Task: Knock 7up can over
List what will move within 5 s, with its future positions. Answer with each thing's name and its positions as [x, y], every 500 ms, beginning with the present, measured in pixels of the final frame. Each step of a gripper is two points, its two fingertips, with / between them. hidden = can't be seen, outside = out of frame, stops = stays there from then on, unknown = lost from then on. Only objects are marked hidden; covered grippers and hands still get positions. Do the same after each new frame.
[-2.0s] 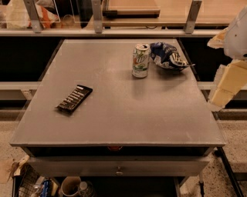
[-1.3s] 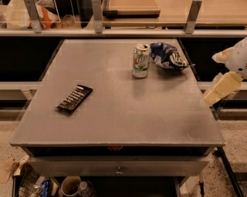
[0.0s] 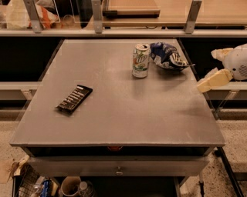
robot gripper with yellow fingers: [194, 89]/[212, 53] [188, 87]/[203, 48] [174, 84]/[188, 45] [158, 81]/[174, 42] [145, 76]/[163, 40] [136, 73]/[155, 40] [134, 73]/[155, 43] [134, 73]/[155, 43] [130, 70]/[152, 40] [129, 71]/[151, 44] [129, 69]/[147, 50]

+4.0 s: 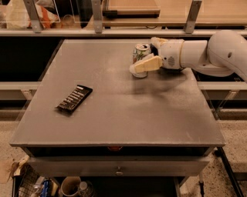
white and green 7up can: [141, 61] [141, 61] [141, 61] [141, 60] [140, 58] [143, 53] [146, 48] [149, 47] [149, 52] [149, 56] [148, 62]
robot gripper with yellow fingers: [130, 70]/[152, 40] [129, 71]/[151, 44] [129, 69]/[147, 50] [130, 66]/[143, 54] [131, 63]/[141, 52] [136, 61]/[143, 48] [142, 59]/[144, 44] [146, 59]/[145, 43] [149, 64]/[144, 47] [153, 69]/[144, 51] [153, 74]/[142, 57]

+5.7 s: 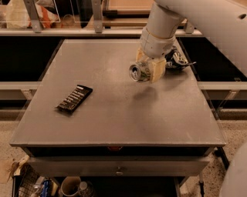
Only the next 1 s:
white and green 7up can: [147, 70] [145, 76] [144, 79]
robot gripper with yellow fingers: [152, 82]/[140, 65] [150, 88]/[138, 71] [149, 92]/[137, 74]

